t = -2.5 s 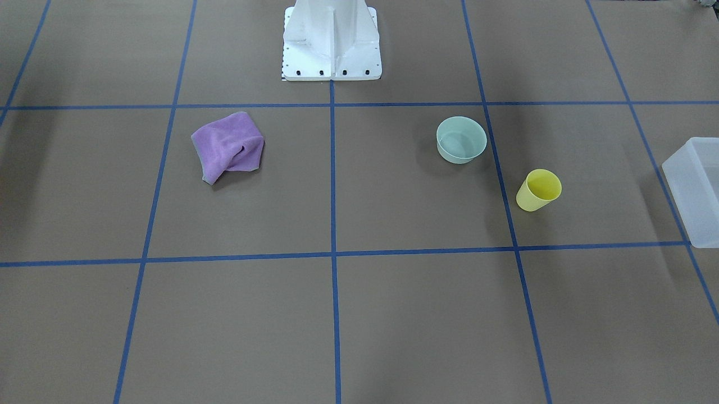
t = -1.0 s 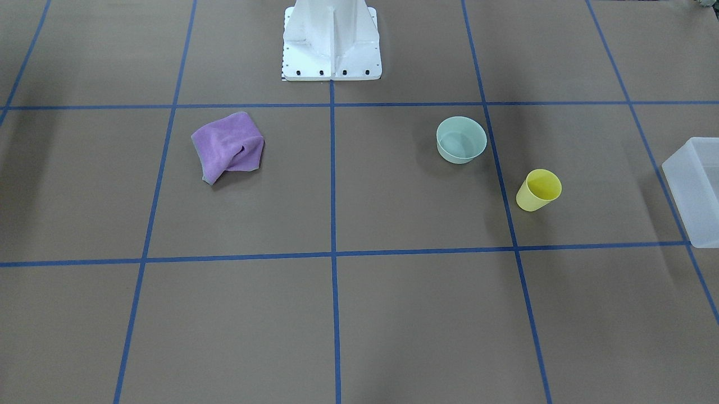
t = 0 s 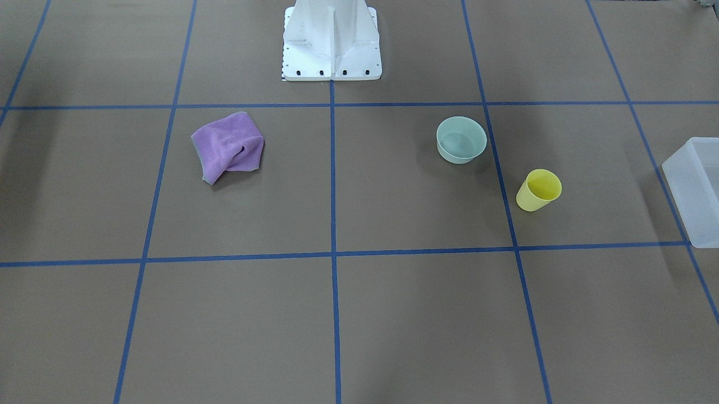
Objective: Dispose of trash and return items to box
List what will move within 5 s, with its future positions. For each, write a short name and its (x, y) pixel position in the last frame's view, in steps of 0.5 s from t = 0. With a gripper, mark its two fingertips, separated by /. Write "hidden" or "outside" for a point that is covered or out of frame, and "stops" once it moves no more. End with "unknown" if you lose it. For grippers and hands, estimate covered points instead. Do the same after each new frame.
robot's left gripper: outside (672, 150)/(632, 152) (601, 185)/(568, 188) (584, 191)/(553, 194) (564, 189)/(541, 191) (549, 185)/(548, 185) (614, 173)/(613, 173) outside outside outside outside

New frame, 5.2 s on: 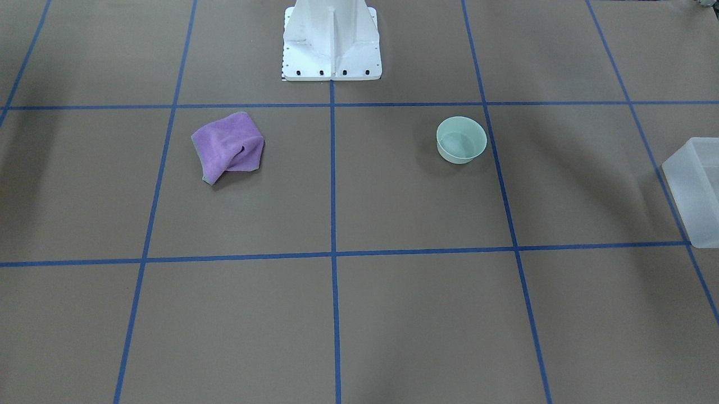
mint green bowl: (461, 140) (461, 140) (461, 140) (461, 140) (461, 140) (461, 140) (461, 140) (461, 140) (463, 135) (464, 131) (514, 137)
robot's left gripper: outside outside outside outside outside/(717, 163) (598, 155)/(564, 161) (508, 144)/(477, 149) (499, 133)/(468, 137) (477, 139)/(456, 141) (466, 137)/(466, 137) (509, 133)/(509, 133)

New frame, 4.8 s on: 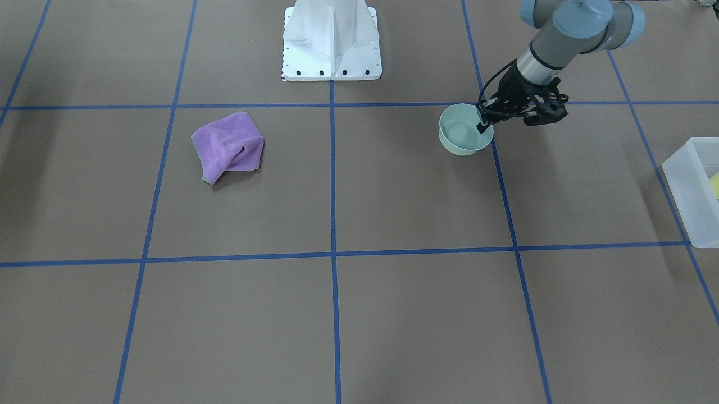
mint green bowl: (465, 129) (578, 146) hidden hidden hidden hidden hidden hidden hidden hidden hidden
robot's left gripper: (480, 131)/(479, 131) (574, 144)/(574, 144) outside outside outside outside outside outside outside outside outside
robot's right gripper: outside outside outside outside outside outside outside outside outside outside (10, 110)/outside

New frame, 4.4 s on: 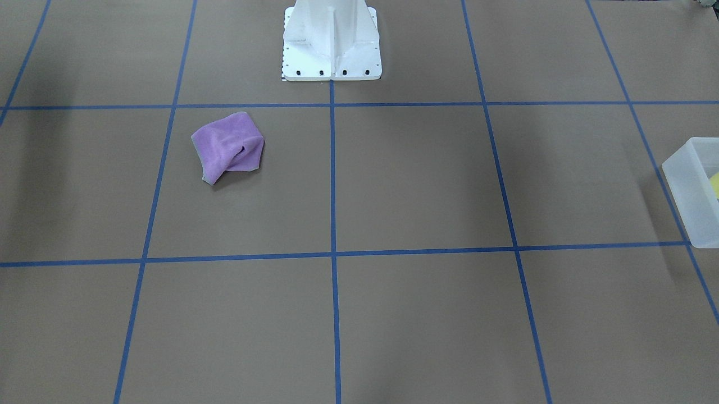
purple cloth: (228, 146) (228, 146) (228, 146) (228, 146) (228, 146) (231, 148) (235, 150) (218, 153) (171, 152) (136, 150) hidden
robot's right gripper: outside outside (98, 110)/(52, 114) (210, 125)/(170, 128) (242, 137)/(205, 141) (246, 144)/(210, 146) (238, 149)/(226, 150) (234, 149)/(232, 149) (203, 126)/(201, 126) (71, 141)/(69, 141) outside

